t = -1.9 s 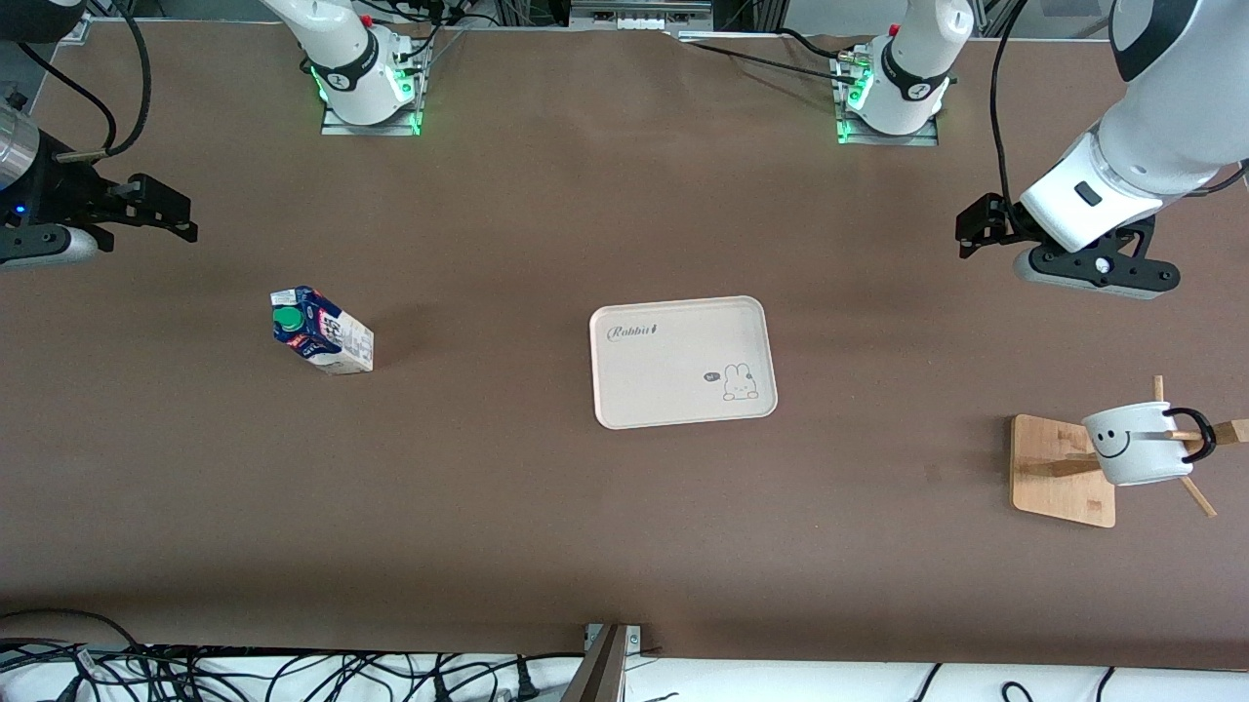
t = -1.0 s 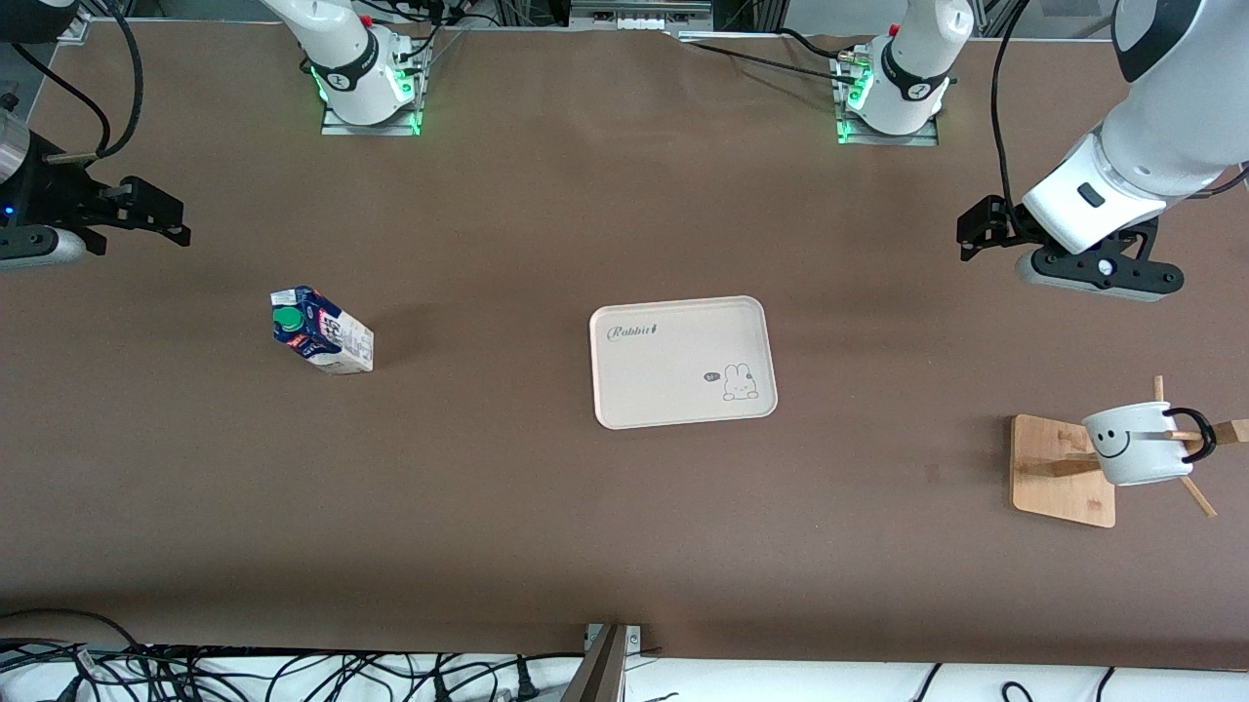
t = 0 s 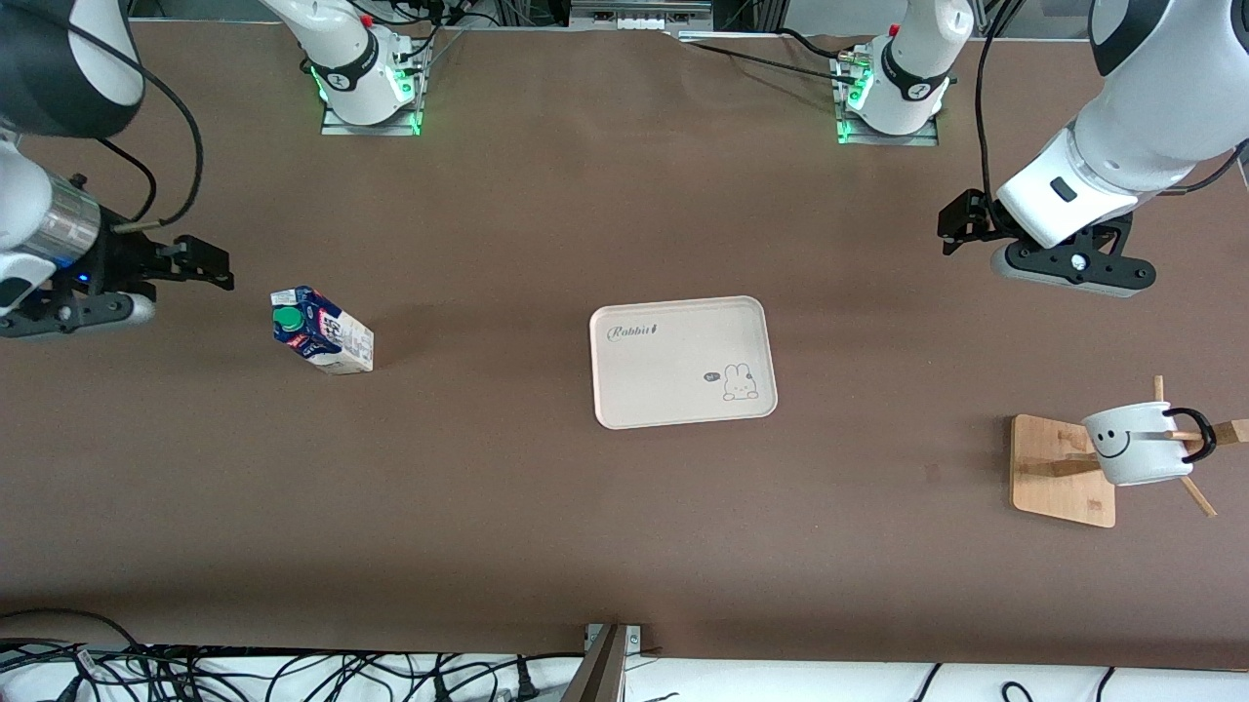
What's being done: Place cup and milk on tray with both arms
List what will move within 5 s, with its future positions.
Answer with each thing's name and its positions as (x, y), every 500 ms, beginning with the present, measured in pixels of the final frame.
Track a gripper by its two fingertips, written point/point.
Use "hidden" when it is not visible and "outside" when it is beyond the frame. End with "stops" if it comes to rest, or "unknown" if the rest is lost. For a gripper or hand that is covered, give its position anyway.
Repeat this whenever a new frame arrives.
blue and white milk carton: (324, 331) (324, 331) (324, 331) (324, 331) (322, 333) (389, 321) (531, 319) (584, 323) (615, 327) stops
robot's left gripper: (948, 248)/(1025, 262) (946, 246)/(1024, 258) (946, 247)/(1024, 259) (948, 249)/(1026, 261) (948, 258)/(1027, 271) (941, 256)/(1019, 269) (940, 254)/(1019, 267) (941, 254)/(1019, 267) (934, 254)/(1011, 267) (929, 281)/(1006, 293) (981, 377)/(1053, 368)
robot's right gripper: (154, 292)/(226, 282) (226, 322)/(288, 311) (261, 320)/(317, 310) (277, 314)/(319, 306) (285, 315)/(311, 310) (344, 299)/(371, 293) (504, 291)/(531, 288) (591, 303)/(618, 298) (599, 309)/(626, 304) (586, 314)/(631, 307) (537, 321)/(601, 316)

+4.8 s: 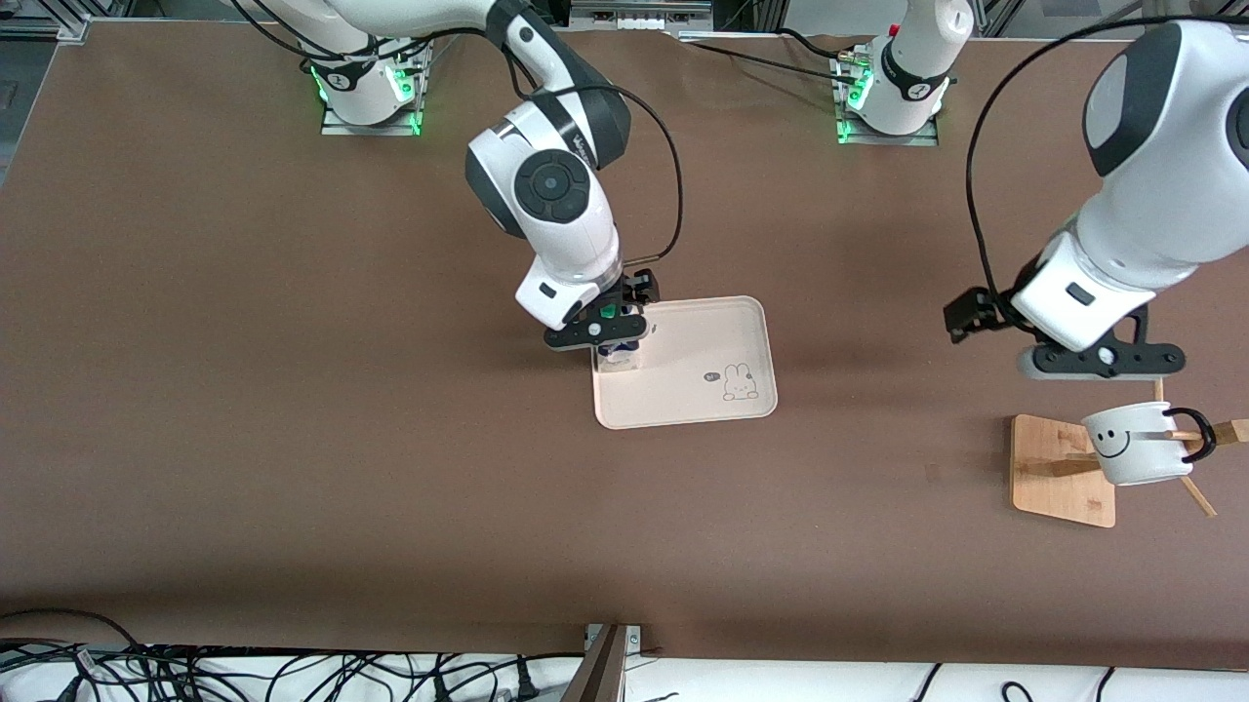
white smiley cup: (1144, 443) (1144, 443) (1144, 443) (1144, 443) (1144, 443) (1147, 454) (1151, 458) (1103, 442) (1045, 423) (941, 388) (870, 365)
robot's left gripper: (956, 338)/(1033, 338) (999, 384)/(1060, 367) (1037, 365)/(1091, 345) (1050, 410)/(1103, 394) (1069, 436)/(1119, 421) (1080, 446)/(1100, 440) (1089, 442)/(1096, 441) (1080, 439)/(1085, 439) (1010, 399)/(1015, 399) (931, 325)/(936, 325) (816, 312)/(821, 313)
robot's right gripper: (576, 317)/(635, 309) (405, 325)/(473, 325) (270, 295)/(339, 293) (163, 236)/(234, 230) (145, 228)/(220, 222) (132, 230)/(208, 226) (118, 235)/(198, 231) stops

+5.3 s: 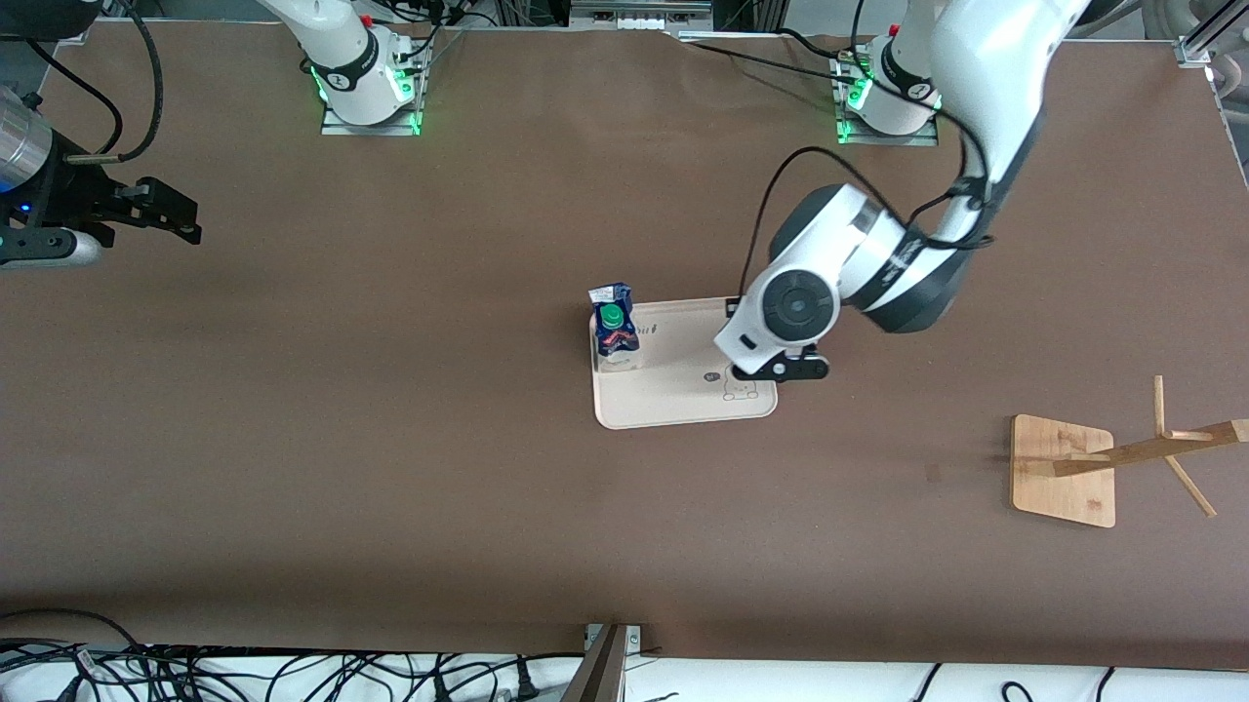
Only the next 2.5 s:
robot's left gripper: (765, 305)/(769, 305) (733, 303)/(736, 302) (708, 308)/(712, 307) (695, 318)/(729, 310) (794, 347)/(859, 344) (949, 310)/(1030, 314)

